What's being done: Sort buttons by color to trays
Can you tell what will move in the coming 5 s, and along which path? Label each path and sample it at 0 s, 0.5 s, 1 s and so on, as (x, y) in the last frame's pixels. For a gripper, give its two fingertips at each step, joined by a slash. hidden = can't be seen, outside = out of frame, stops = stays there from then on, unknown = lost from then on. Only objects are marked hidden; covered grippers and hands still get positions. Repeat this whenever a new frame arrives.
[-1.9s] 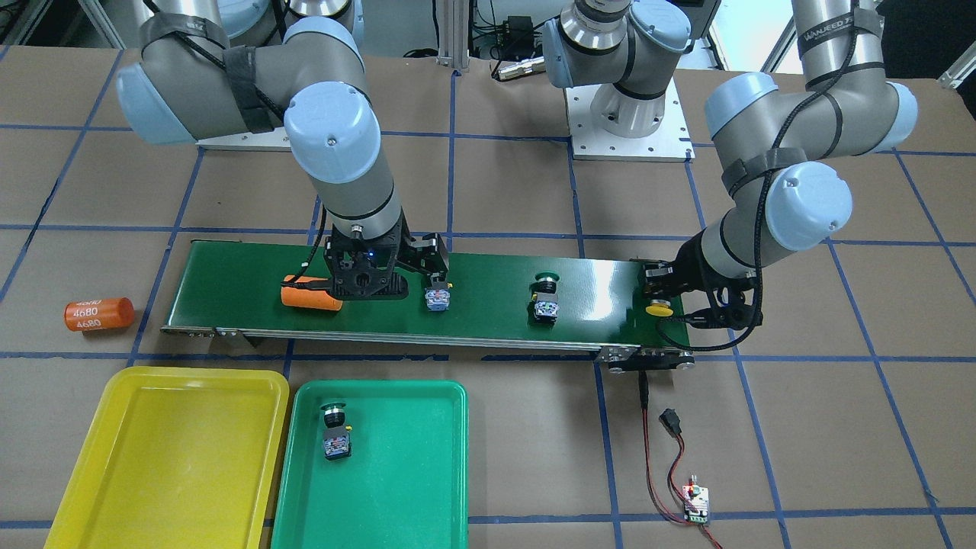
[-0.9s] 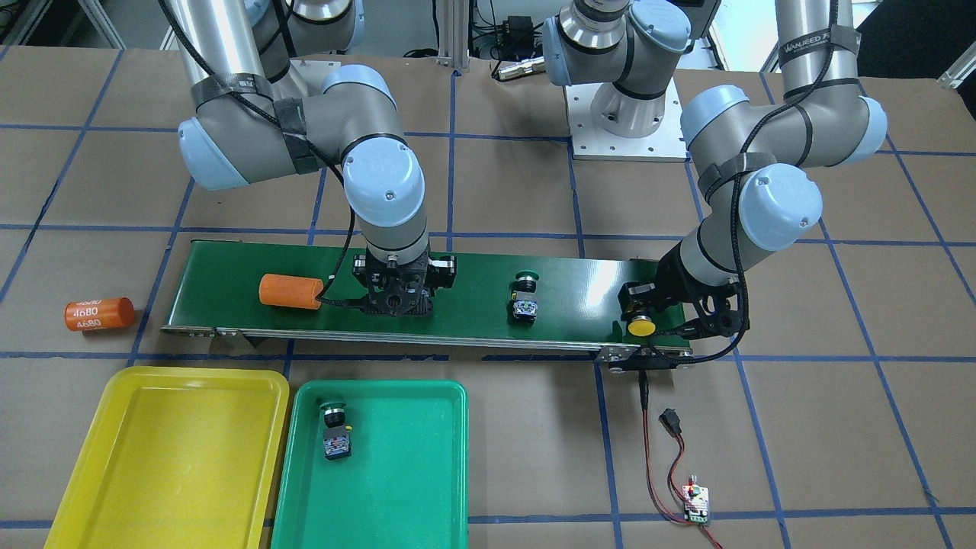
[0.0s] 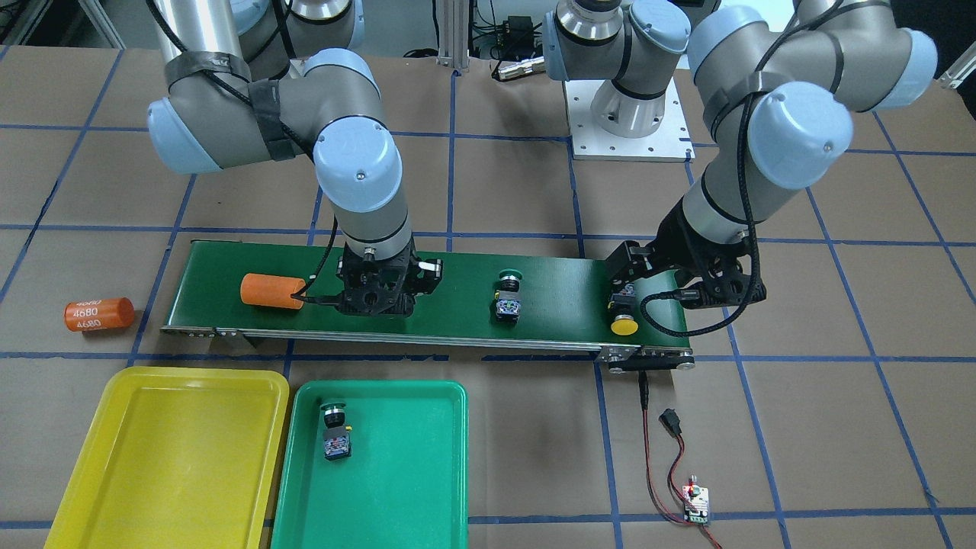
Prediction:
plain orange cylinder: (273, 291) (261, 290) (249, 289) (238, 288) (228, 287) (216, 286) (205, 286) (193, 285) (181, 285) (168, 283) (150, 277)
yellow-capped push button: hidden hidden hidden (153, 417) (166, 423) stops
green-capped push button: (508, 296) (496, 295) (484, 295) (473, 294) (464, 294) (453, 294) (442, 293) (431, 293) (420, 293) (413, 293) hidden
yellow-capped push button: (622, 310) (611, 308) (600, 307) (589, 307) (580, 307) (569, 306) (557, 306) (545, 305) (535, 305) (525, 305) (512, 304)
robot's left gripper: (683, 271)/(620, 275) (710, 225)/(632, 227) (734, 225)/(659, 230) (738, 222)/(665, 228) (738, 222)/(666, 228) (740, 224)/(667, 230) (743, 226)/(670, 232) stops
robot's right gripper: (398, 309)/(371, 307) (275, 371)/(246, 366) (183, 411)/(152, 407) (168, 424)/(138, 420) (182, 427)/(122, 419) (187, 390)/(116, 383) (304, 313)/(233, 305) (384, 296)/(323, 288) (420, 303)/(362, 299) (426, 307)/(372, 302) (408, 309)/(383, 307)

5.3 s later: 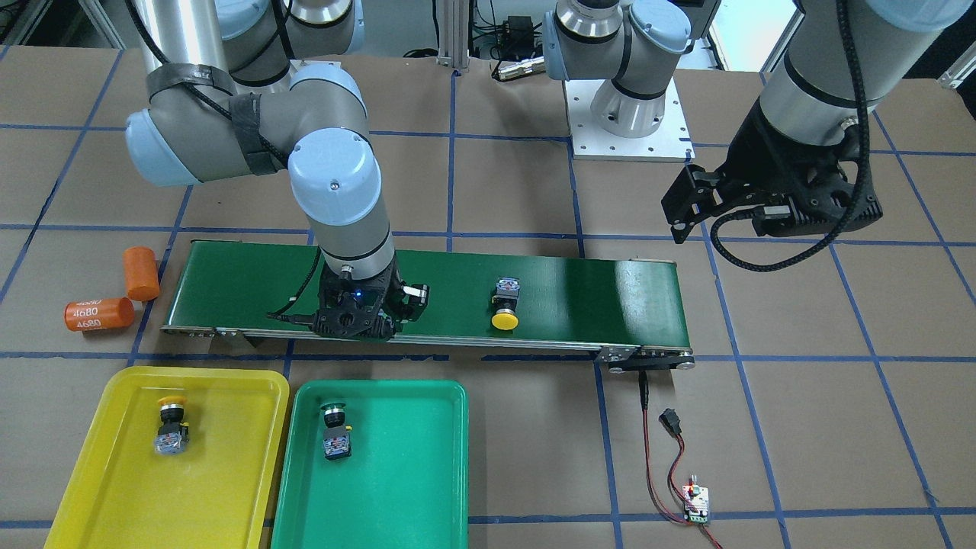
yellow-capped push button: (505, 303) (493, 303) (481, 303) (470, 302) (458, 302) (447, 301) (435, 300) (424, 300) (412, 299) (400, 299) hidden
robot's right gripper: (399, 325)/(373, 322) (386, 396)/(356, 396) (393, 439)/(365, 442) (400, 431)/(348, 436) (349, 359)/(277, 358) (323, 276)/(254, 270) (325, 265)/(257, 259) (329, 265)/(262, 260) (361, 277)/(297, 269) (397, 295)/(336, 289) (412, 310)/(353, 305)

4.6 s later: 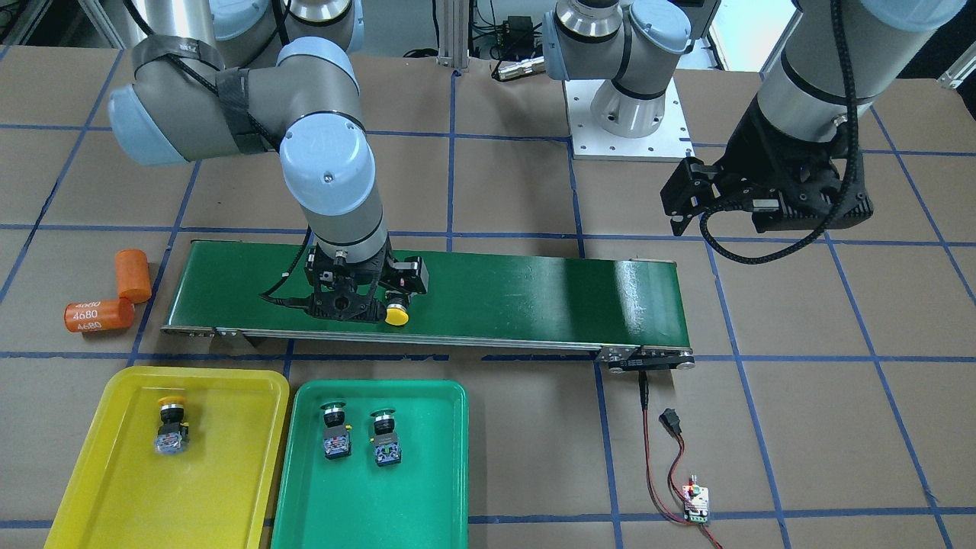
yellow-capped push button: (398, 299) hidden hidden hidden hidden (258, 386) (204, 437) (206, 441) stops
robot's right gripper: (403, 299)/(343, 293) (411, 310)/(353, 305) (402, 302)/(349, 297) (385, 301)/(360, 298) (329, 343)/(300, 339) (237, 406)/(205, 403) (224, 438)/(192, 437) (209, 439)/(174, 439) (215, 425)/(144, 424) (209, 329)/(131, 326) (233, 194)/(157, 188)

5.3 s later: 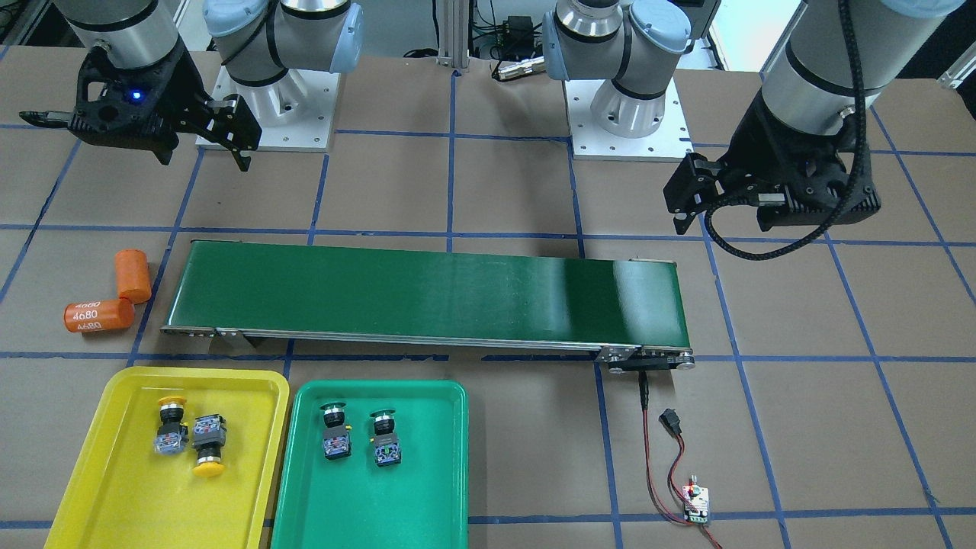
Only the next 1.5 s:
robot's right gripper: (244, 171)/(172, 164) (255, 173)/(180, 169) stops

